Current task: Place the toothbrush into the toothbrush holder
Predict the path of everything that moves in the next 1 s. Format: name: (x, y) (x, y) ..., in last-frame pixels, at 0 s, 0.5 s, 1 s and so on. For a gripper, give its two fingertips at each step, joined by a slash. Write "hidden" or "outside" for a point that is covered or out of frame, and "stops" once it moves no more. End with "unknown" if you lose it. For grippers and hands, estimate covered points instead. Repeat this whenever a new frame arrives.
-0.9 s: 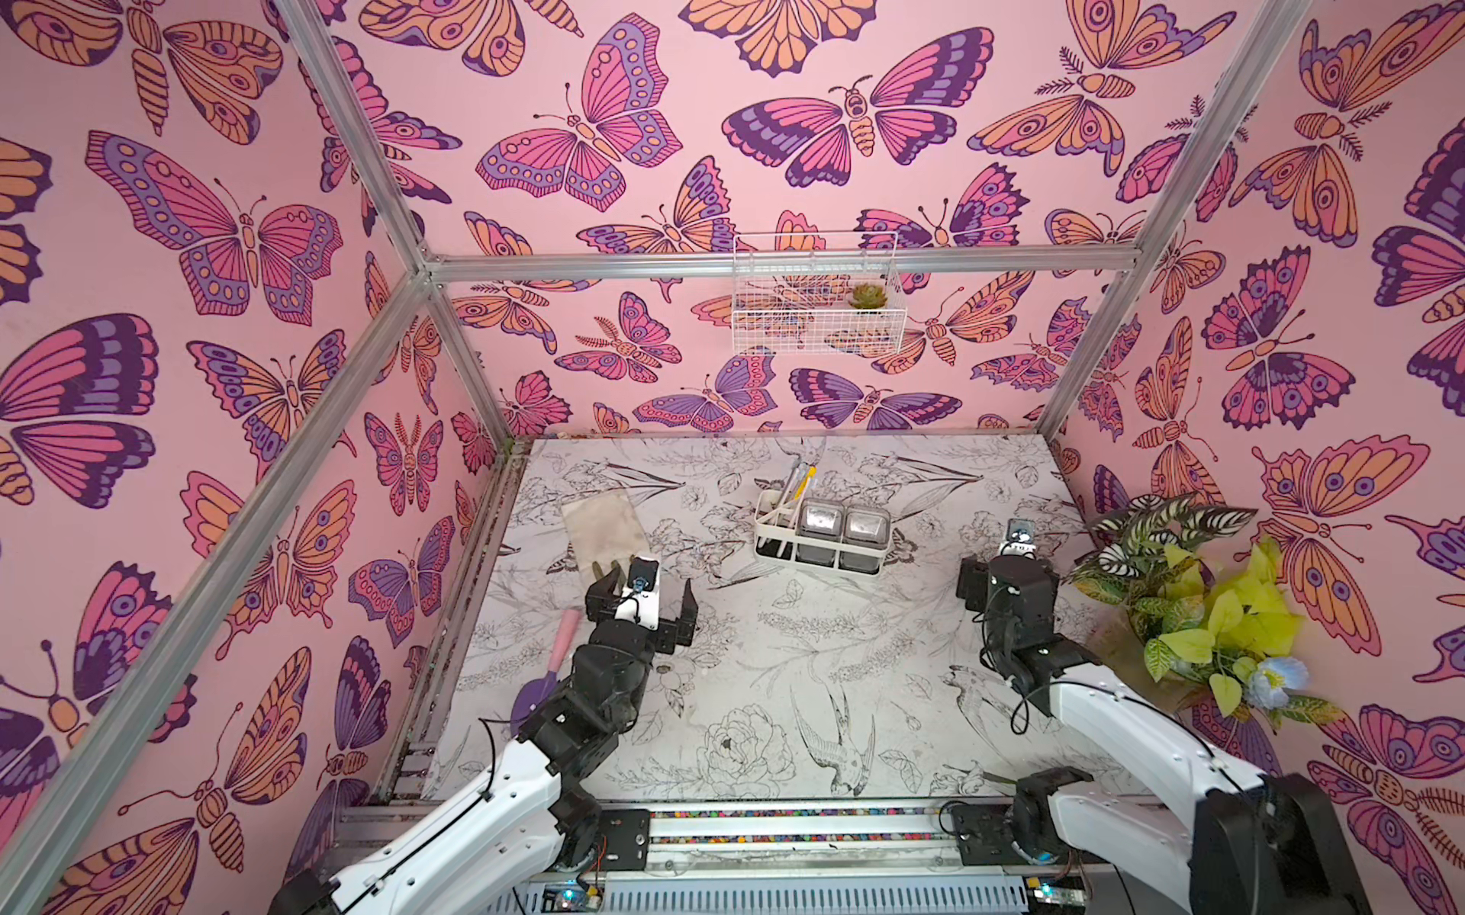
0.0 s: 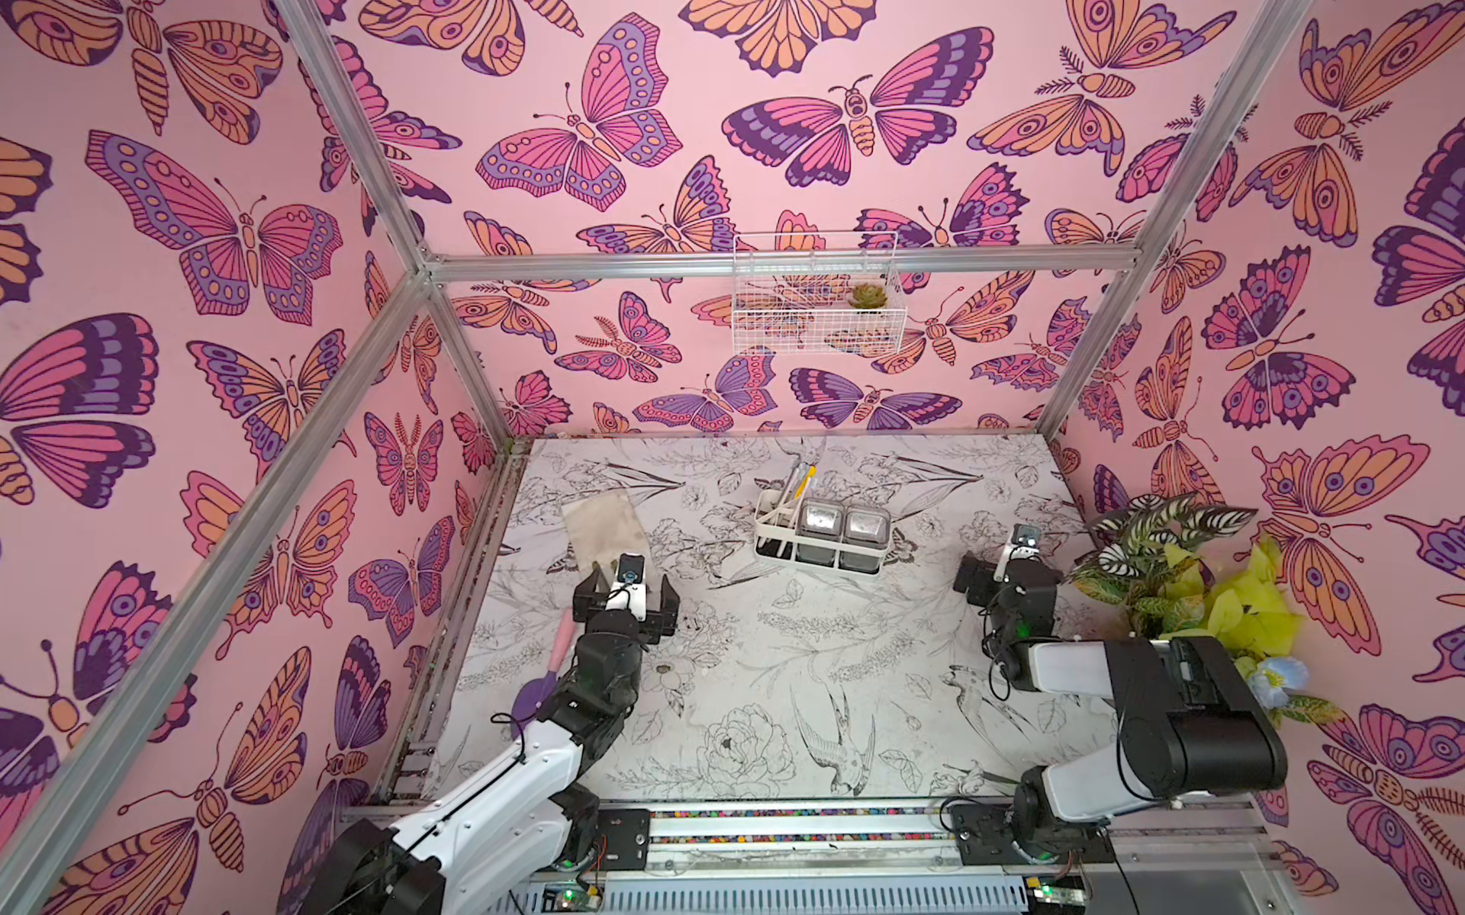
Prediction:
left gripper: (595, 563)/(666, 574) (586, 559)/(652, 562) (563, 562)/(627, 560)

